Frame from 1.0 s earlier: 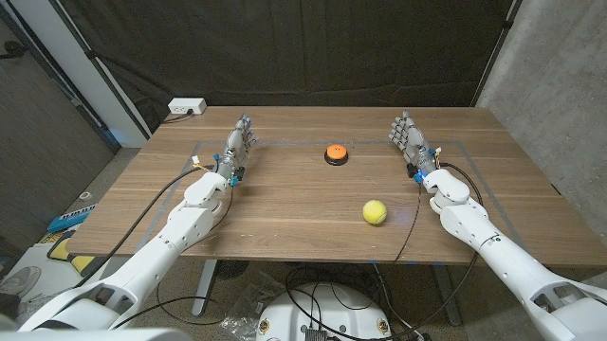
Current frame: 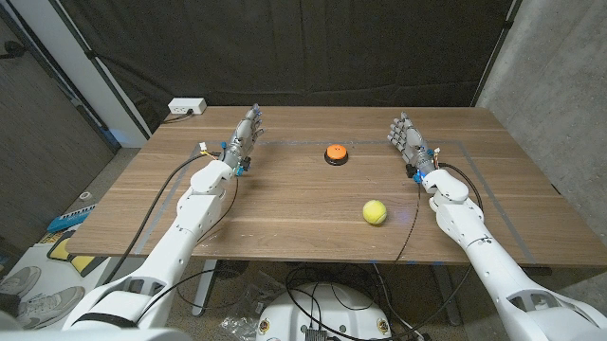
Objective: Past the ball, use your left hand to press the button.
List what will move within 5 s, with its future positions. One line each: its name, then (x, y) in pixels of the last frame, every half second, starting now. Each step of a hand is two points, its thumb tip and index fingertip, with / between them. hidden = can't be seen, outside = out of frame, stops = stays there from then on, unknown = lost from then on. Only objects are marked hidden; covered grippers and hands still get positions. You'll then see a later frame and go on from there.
left robot hand: (263, 131)/(257, 106) (274, 123)/(271, 100) (284, 114)/(285, 95) (296, 108)/(300, 90) (309, 106)/(314, 88) (328, 99)/(329, 89) (341, 106)/(342, 93) (352, 116)/(354, 99) (355, 127)/(357, 111) (358, 138)/(361, 124) (360, 149)/(363, 136)
right robot hand: (403, 114)/(395, 119) (402, 114)/(394, 120) (402, 114)/(393, 120) (401, 115)/(393, 120) (402, 115)/(394, 119) (404, 114)/(395, 119) (405, 110)/(395, 114) (404, 105)/(395, 109) (403, 102)/(393, 105) (402, 98)/(392, 100) (403, 97)/(392, 100)

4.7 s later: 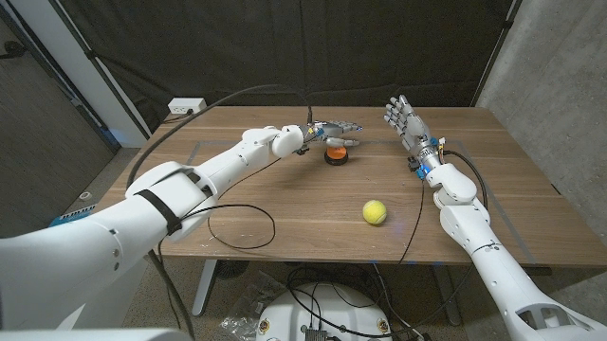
orange button with black base: (336, 154) (336, 154) (336, 154) (336, 154) hidden hidden hidden (317, 155) (320, 156) stops
left robot hand: (359, 143)/(362, 129) (361, 154)/(363, 141) (362, 162)/(363, 149) (363, 165)/(363, 149) (362, 166)/(362, 150) (362, 169)/(360, 151) (363, 169)/(360, 149) (345, 164)/(343, 144) (347, 143)/(344, 124) (350, 118)/(345, 98) (338, 96)/(333, 75)

